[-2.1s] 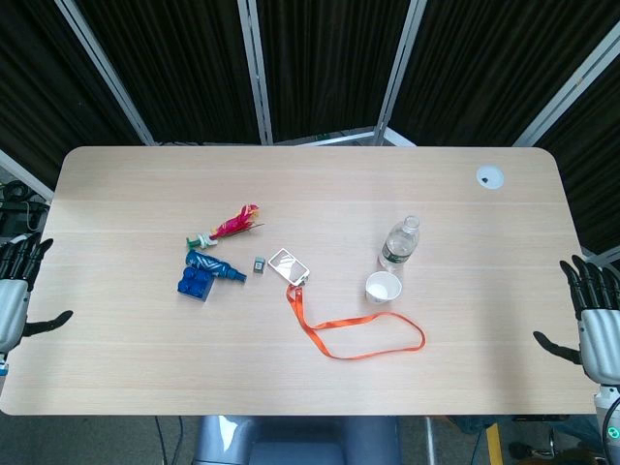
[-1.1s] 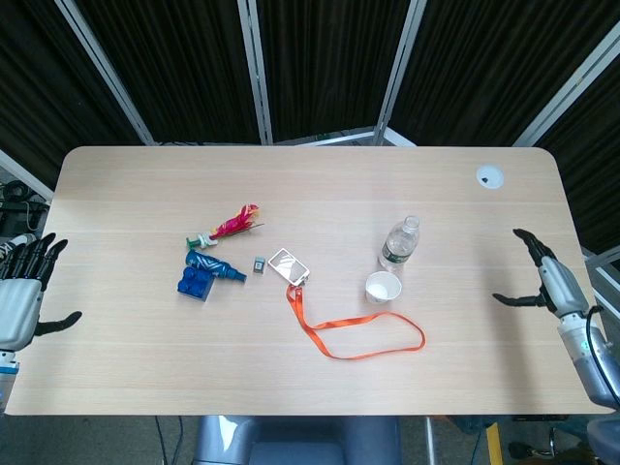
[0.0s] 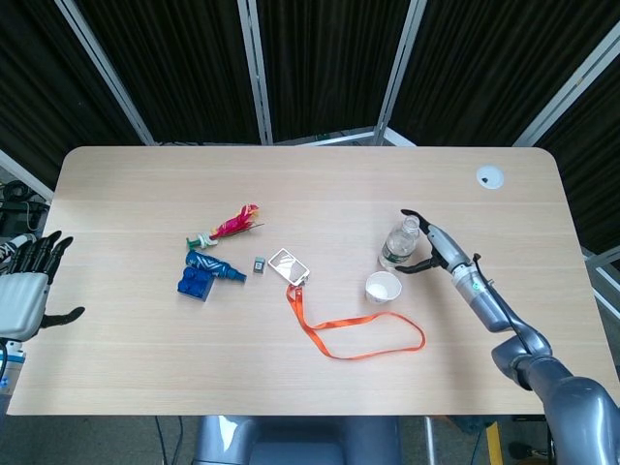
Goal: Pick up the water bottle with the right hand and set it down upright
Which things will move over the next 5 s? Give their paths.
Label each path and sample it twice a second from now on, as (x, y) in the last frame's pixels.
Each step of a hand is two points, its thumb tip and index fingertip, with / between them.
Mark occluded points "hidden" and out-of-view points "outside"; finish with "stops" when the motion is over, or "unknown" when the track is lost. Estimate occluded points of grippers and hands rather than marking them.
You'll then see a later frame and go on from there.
clear plastic water bottle: (398, 244) (399, 243) (396, 240) (405, 231) (442, 231) (453, 257) stops
right robot hand: (395, 268)/(402, 211) (384, 257)/(393, 204) (377, 249)/(382, 224) (385, 237)/(393, 220) (419, 243)/(428, 217) (437, 273)/(435, 241) (441, 282)/(433, 245) stops

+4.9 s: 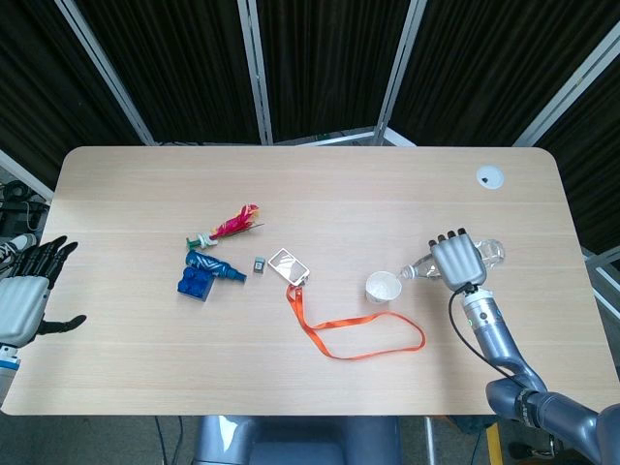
clear plastic water bottle: (455, 262) (452, 260) (445, 242) (433, 234) (431, 234) (428, 240) (431, 243) (431, 246) (434, 251) (433, 258) (432, 259)
left robot hand: (85, 317)/(77, 243) (85, 317)/(77, 243) (86, 317)/(78, 243) (87, 316)/(81, 243) (89, 317)/(82, 245) (89, 317)/(83, 246) (90, 319)/(84, 248) (90, 320)/(84, 248) (91, 321)/(86, 249) (93, 324)/(88, 251) (94, 325)/(90, 253)
right robot hand: (440, 278)/(431, 242) (438, 278)/(431, 238) (424, 255)/(433, 225) (410, 244)/(423, 220) (409, 236)/(422, 219) (409, 236)/(421, 222) (413, 237)/(422, 221) (414, 241)/(424, 222) (417, 248)/(428, 226) (418, 261)/(432, 220) (426, 281)/(441, 222)

